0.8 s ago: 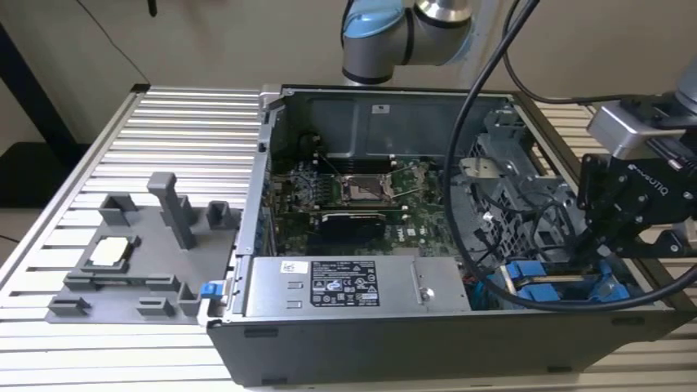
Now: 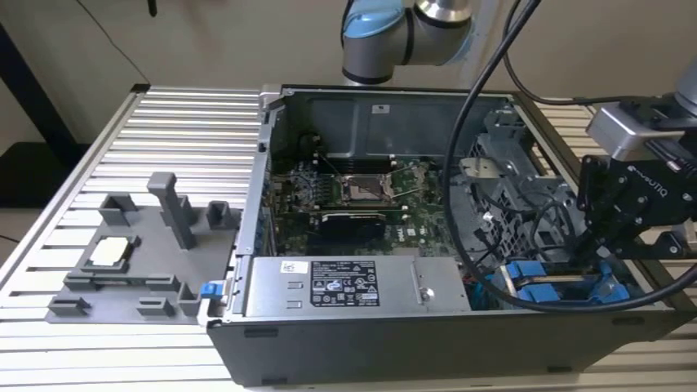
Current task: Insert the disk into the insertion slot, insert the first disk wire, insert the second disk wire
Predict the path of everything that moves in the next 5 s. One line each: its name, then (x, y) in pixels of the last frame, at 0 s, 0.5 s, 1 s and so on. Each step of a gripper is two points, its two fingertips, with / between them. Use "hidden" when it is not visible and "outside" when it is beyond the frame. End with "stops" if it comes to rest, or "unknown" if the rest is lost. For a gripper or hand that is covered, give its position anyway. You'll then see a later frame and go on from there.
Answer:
black robot gripper: (568, 252)/(577, 265) (568, 253)/(577, 267) (568, 255)/(576, 268) (568, 257)/(576, 270) (568, 255)/(577, 268) (569, 253)/(578, 266) (573, 248)/(582, 262) (578, 241)/(589, 255) (584, 233)/(595, 248) (589, 226)/(601, 241) (594, 220)/(607, 235)

